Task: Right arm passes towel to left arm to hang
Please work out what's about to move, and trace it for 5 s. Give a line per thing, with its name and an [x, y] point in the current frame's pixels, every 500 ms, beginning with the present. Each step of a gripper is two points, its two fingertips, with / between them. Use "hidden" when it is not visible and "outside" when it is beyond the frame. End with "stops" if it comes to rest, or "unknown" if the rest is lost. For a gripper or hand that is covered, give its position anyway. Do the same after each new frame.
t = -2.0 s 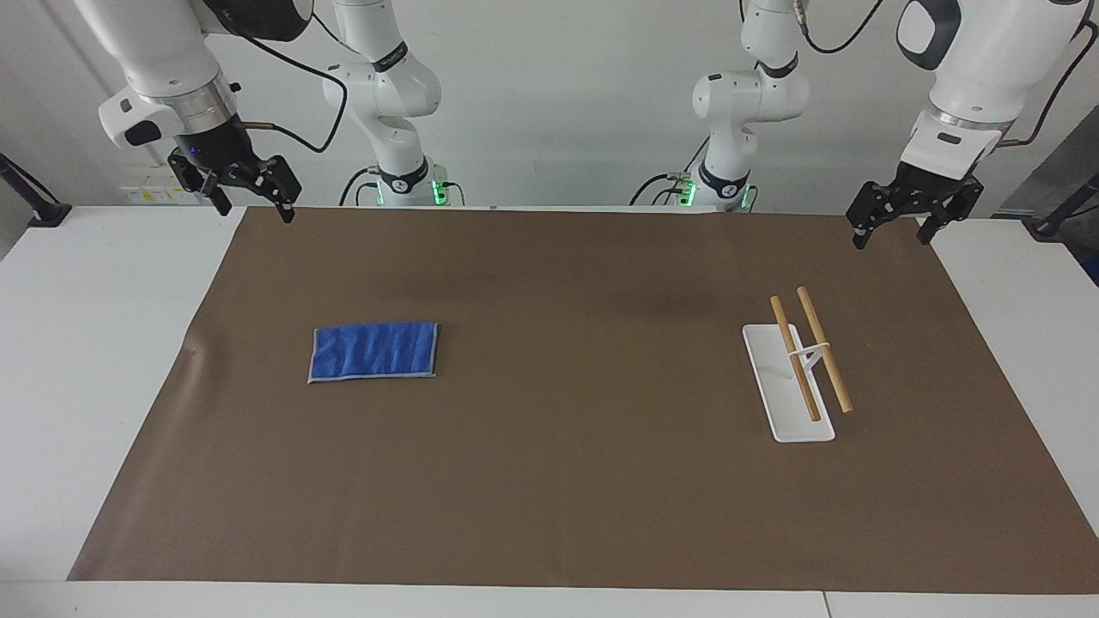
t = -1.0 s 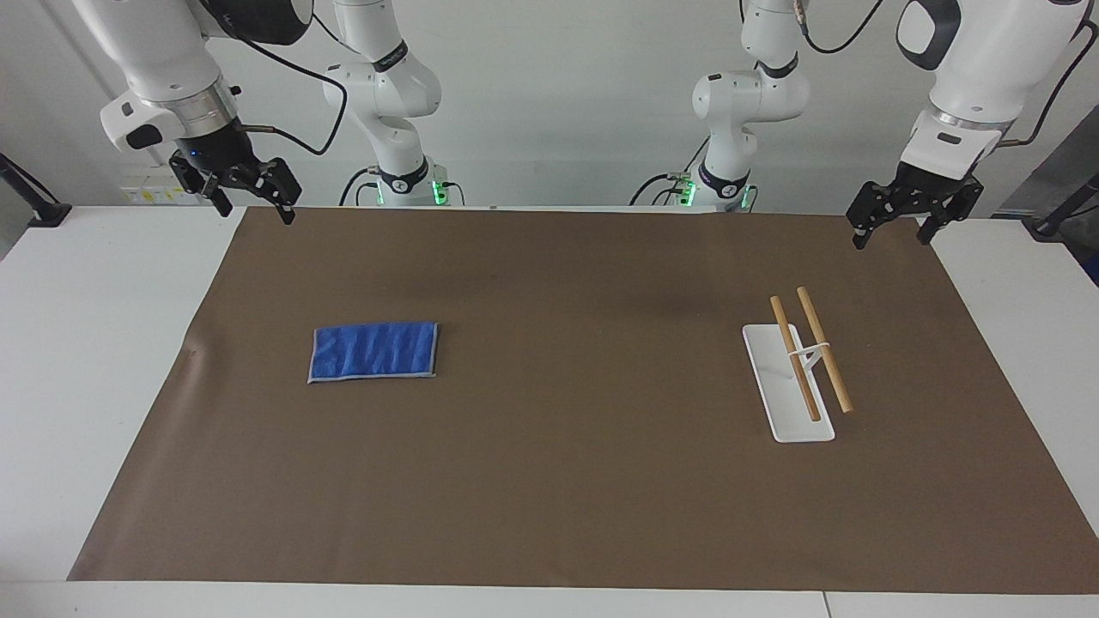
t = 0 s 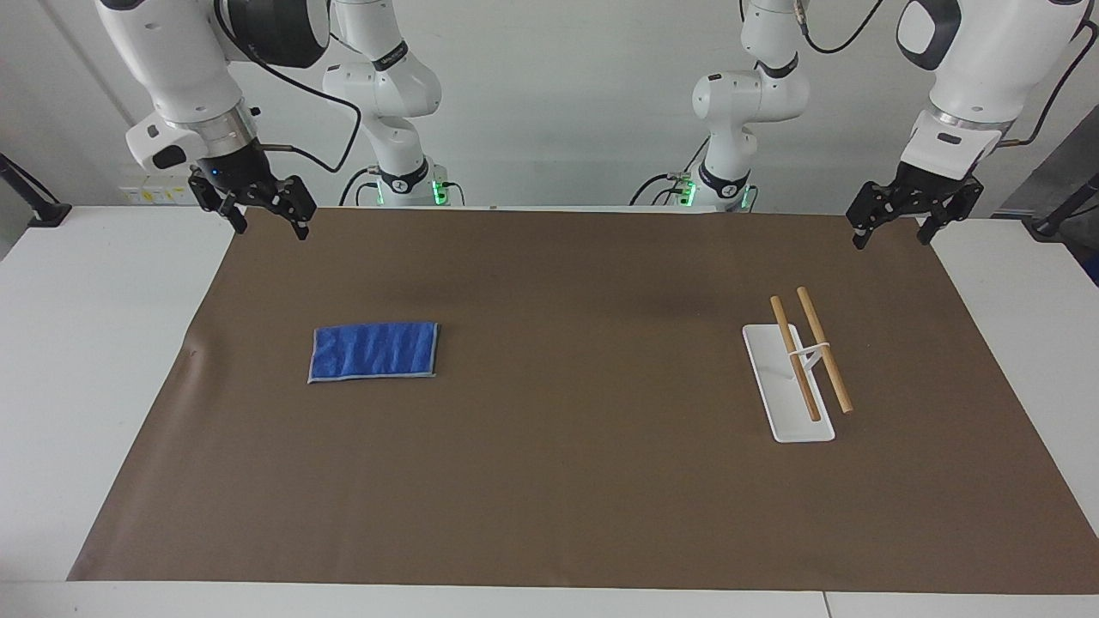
blue towel: [373, 350] [373, 350] [373, 350] [374, 351] [382, 358] [396, 364] [414, 353] [446, 343] [507, 318] [579, 305] [619, 295]
robot's left gripper: [862, 245]/[922, 240] [862, 245]/[922, 240] [862, 245]/[922, 240] [862, 245]/[922, 240] [862, 245]/[922, 240] [862, 245]/[922, 240] [861, 244]/[921, 239] [857, 245]/[917, 240] [804, 273]/[831, 257] [733, 286]/[726, 266] [685, 289]/[673, 269]
robot's right gripper: [244, 230]/[302, 235] [301, 305]/[354, 307] [329, 361]/[377, 359] [339, 357]/[376, 355] [363, 358]/[365, 358] [365, 356]/[367, 356] [398, 343]/[400, 344] [431, 337]/[432, 337] [489, 316]/[490, 317] [561, 305]/[561, 306] [597, 295]/[597, 296]

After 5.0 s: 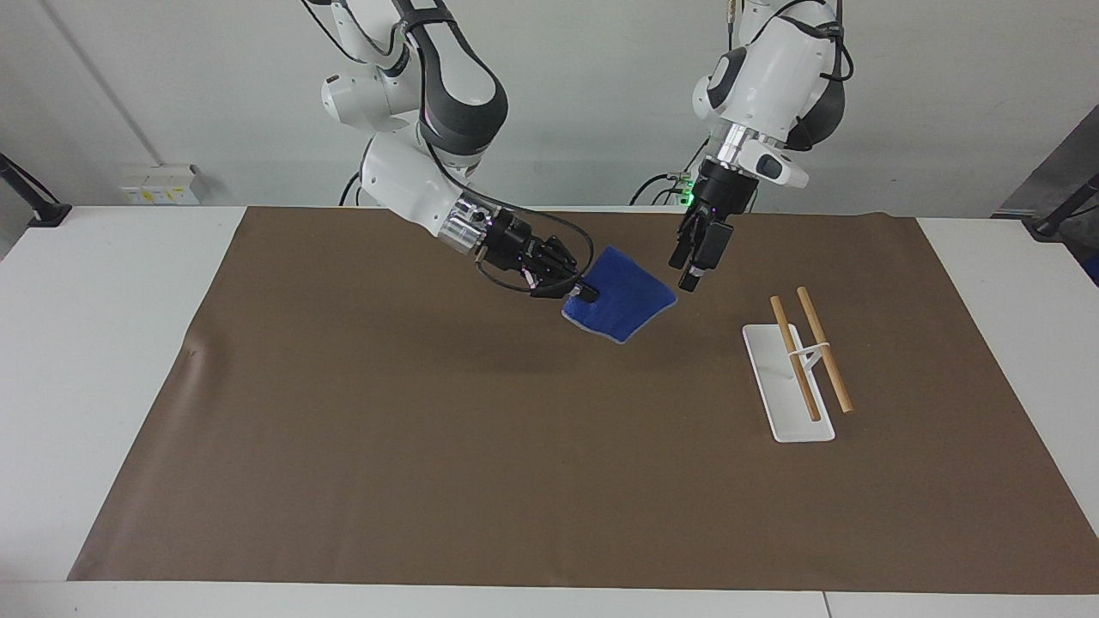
blue towel: [618, 295] [629, 288] [636, 289] [656, 304] [715, 340] [753, 357] [799, 371] [835, 372] stops
robot's left gripper: [687, 288]/[677, 268] [683, 308]/[669, 289] [672, 320]/[667, 309] [684, 322]/[684, 322] [724, 343]/[725, 342] [782, 365]/[782, 365] [828, 373]/[828, 373] [877, 371]/[877, 370] [902, 358]/[902, 358] [895, 378]/[895, 377] [899, 391]/[899, 391]
robot's right gripper: [596, 295]/[596, 297] [607, 289]/[607, 290] [614, 285]/[614, 287] [614, 286]/[614, 287] [600, 286]/[603, 301] [498, 317]/[536, 326] [380, 332]/[431, 338] [305, 297]/[360, 305] [234, 231]/[293, 239] [249, 229]/[308, 235] [255, 228]/[314, 234]

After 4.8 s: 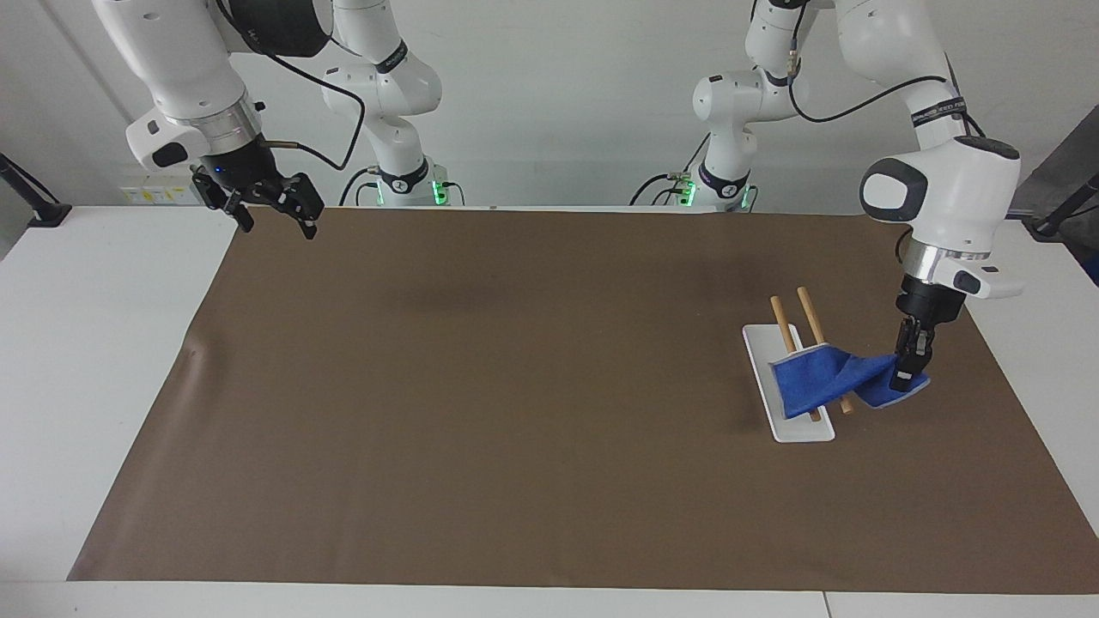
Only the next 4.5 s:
blue towel: [840, 378] [835, 379] [822, 383] stops
robot's left gripper: [901, 389]/[900, 389] [889, 391]/[889, 391] [899, 400]/[896, 379] [922, 409]/[909, 381] [927, 360]/[931, 329] [892, 280]/[931, 264] [889, 252]/[945, 247] [893, 250]/[956, 246] [885, 250]/[949, 248] [877, 249]/[939, 249]

